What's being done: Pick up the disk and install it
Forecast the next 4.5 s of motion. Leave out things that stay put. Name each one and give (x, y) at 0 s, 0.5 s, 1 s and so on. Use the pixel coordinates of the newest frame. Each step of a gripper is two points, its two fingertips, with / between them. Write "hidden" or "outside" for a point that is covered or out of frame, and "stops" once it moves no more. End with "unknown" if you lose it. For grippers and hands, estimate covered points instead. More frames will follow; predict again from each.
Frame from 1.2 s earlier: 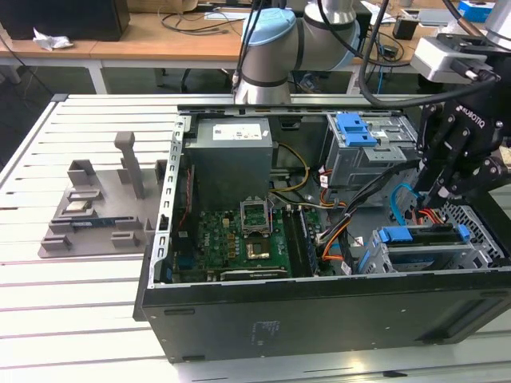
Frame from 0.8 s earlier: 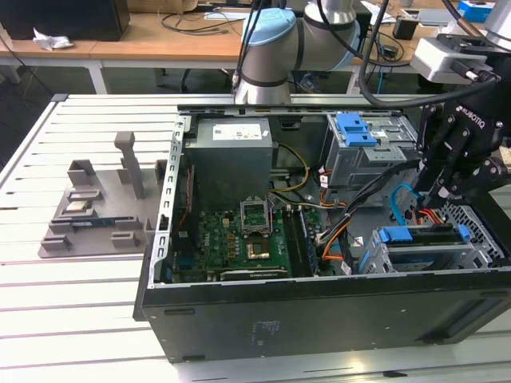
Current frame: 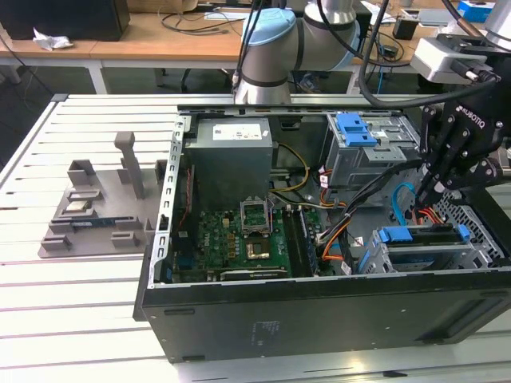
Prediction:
blue SATA cable: (401, 199) (404, 203) (406, 205) (408, 206) stops
gripper: (425, 197)/(427, 200) (429, 209)/(432, 213) (433, 216)/(435, 220) (433, 219)/(436, 223) (432, 221)/(434, 225) (430, 224)/(433, 227) (430, 224)/(433, 228) (430, 218)/(436, 227) (437, 204)/(440, 209) (443, 198)/(443, 198)

